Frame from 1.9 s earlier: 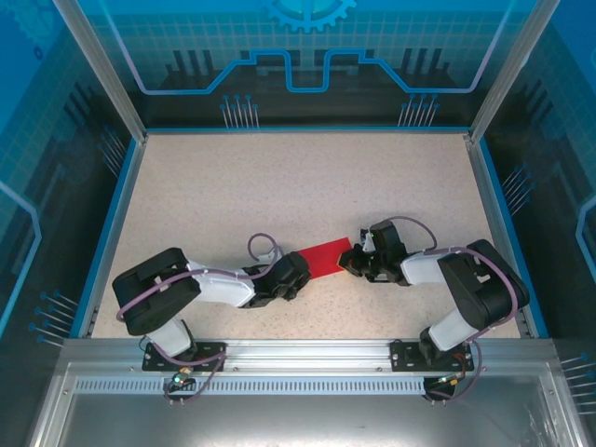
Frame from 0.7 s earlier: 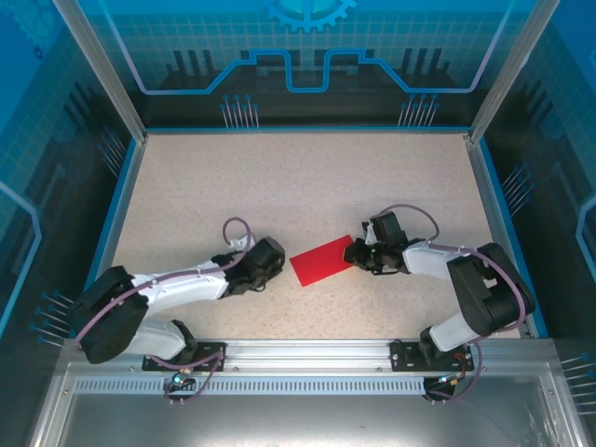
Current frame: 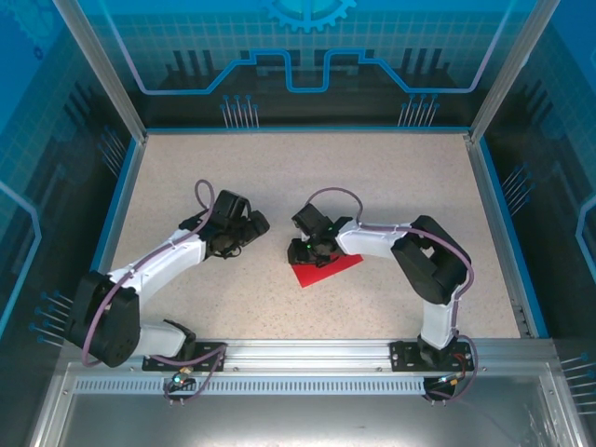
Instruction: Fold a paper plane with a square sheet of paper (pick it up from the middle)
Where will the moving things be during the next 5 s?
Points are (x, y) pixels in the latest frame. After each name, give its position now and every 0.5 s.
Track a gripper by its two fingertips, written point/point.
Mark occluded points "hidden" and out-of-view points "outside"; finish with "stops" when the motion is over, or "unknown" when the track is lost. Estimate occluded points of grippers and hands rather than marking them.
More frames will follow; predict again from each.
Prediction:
robot's left gripper: (236, 244)/(261, 227) (238, 247)/(265, 230) (251, 253)/(277, 238) (260, 257)/(284, 243) (269, 267)/(293, 251) (291, 277)/(310, 261) (298, 283)/(316, 268) (302, 283)/(320, 268) (307, 282)/(321, 270) (314, 273)/(324, 265) (320, 269)/(328, 262)
robot's right gripper: (293, 260)/(301, 260) (302, 281)/(313, 278) (335, 255)/(350, 257) (323, 239)/(336, 240) (318, 231)/(329, 232) (326, 260)/(333, 262) (328, 265)/(335, 267) stops

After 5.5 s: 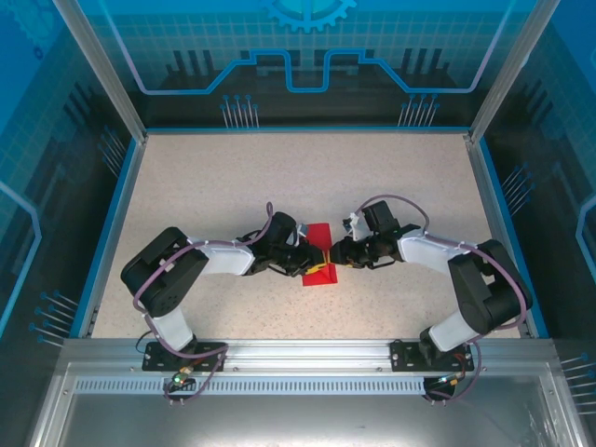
robot's right gripper: (329, 260)/(335, 262) (326, 261)/(331, 262) (327, 259)/(328, 259) (331, 259)/(331, 259) (332, 259)/(332, 259) (331, 256)/(332, 256) (332, 257)/(333, 257) (332, 257)/(333, 257) (332, 257)/(333, 258) (332, 257)/(333, 258) (334, 243)/(339, 244)

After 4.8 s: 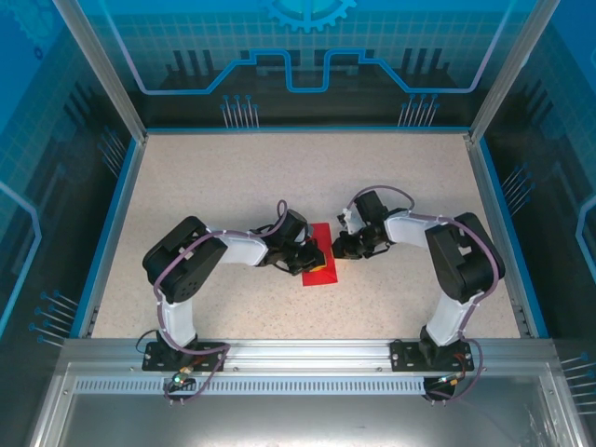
robot's left gripper: (323, 266)/(324, 266) (324, 266)/(324, 266) (323, 266)/(323, 266) (309, 261)/(310, 260) (297, 247)/(298, 247) (316, 258)/(316, 257) (292, 247)/(292, 247) (312, 253)/(312, 253) stops
robot's right gripper: (333, 256)/(335, 256) (334, 249)/(335, 249) (332, 261)/(332, 261) (330, 260)/(330, 260) (330, 260)/(330, 260) (330, 260)/(330, 260) (330, 260)/(330, 260) (330, 260)/(330, 260) (325, 259)/(326, 259) (317, 270)/(317, 270) (320, 269)/(320, 269)

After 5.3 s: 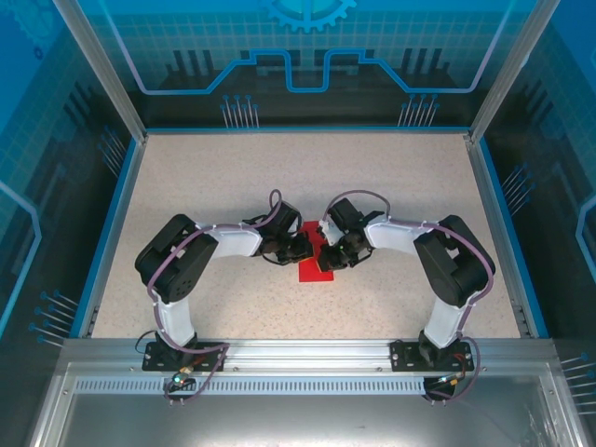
robot's right gripper: (321, 269)/(322, 269) (318, 267)/(318, 267) (327, 273)/(327, 273) (336, 280)/(337, 280) (322, 269)/(322, 269) (331, 277)/(331, 277) (340, 270)/(344, 270) (332, 269)/(335, 269) (327, 251)/(330, 251) stops

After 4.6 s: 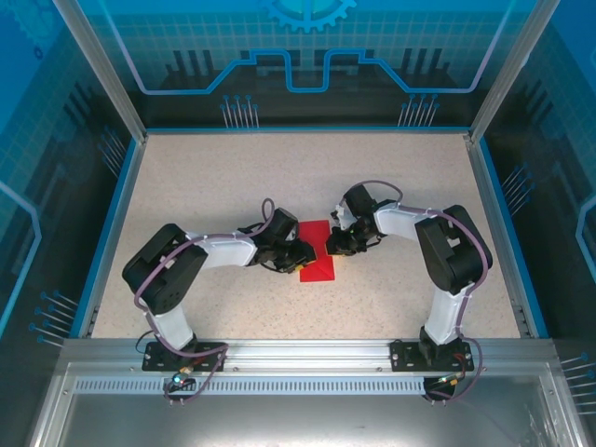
red folded paper: (315, 251) (315, 251) (315, 251) (316, 251) (317, 250) (317, 247) (284, 226) (276, 223) (277, 226) (294, 233) (298, 234)
robot's left gripper: (305, 265)/(313, 260) (312, 261)/(319, 257) (307, 264)/(314, 258) (309, 261)/(316, 255) (313, 257)/(319, 253) (320, 250)/(320, 250) (295, 218)/(295, 218) (272, 222)/(272, 222) (283, 234)/(284, 235) (305, 237)/(320, 240) (260, 218)/(291, 208)
robot's right gripper: (328, 254)/(331, 254) (329, 254)/(331, 254) (329, 253)/(331, 254) (330, 255)/(332, 255) (330, 246)/(335, 247) (336, 236)/(352, 239) (359, 224)/(388, 230) (367, 231)/(395, 240) (374, 232)/(402, 243) (377, 231)/(406, 244) (340, 231)/(365, 237)

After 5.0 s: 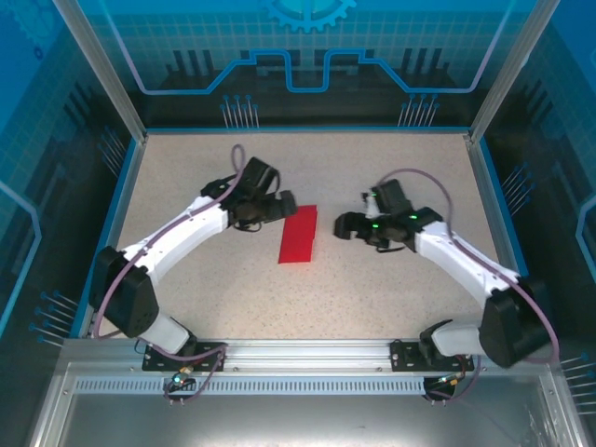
red folded paper: (298, 234) (298, 234) (297, 238) (307, 244) (317, 250) stops
robot's left gripper: (258, 218)/(290, 209) (215, 244)/(243, 225) (215, 245)/(243, 225) (242, 239)/(263, 226) (303, 236)/(309, 234) (309, 242)/(313, 240) (305, 247)/(308, 245) stops
robot's right gripper: (338, 231)/(363, 237) (266, 232)/(289, 233) (267, 246)/(289, 244) (293, 266)/(314, 261) (324, 256)/(345, 261) (332, 267)/(347, 274) (331, 270)/(341, 275) (334, 275)/(347, 280) (331, 275)/(342, 280) stops

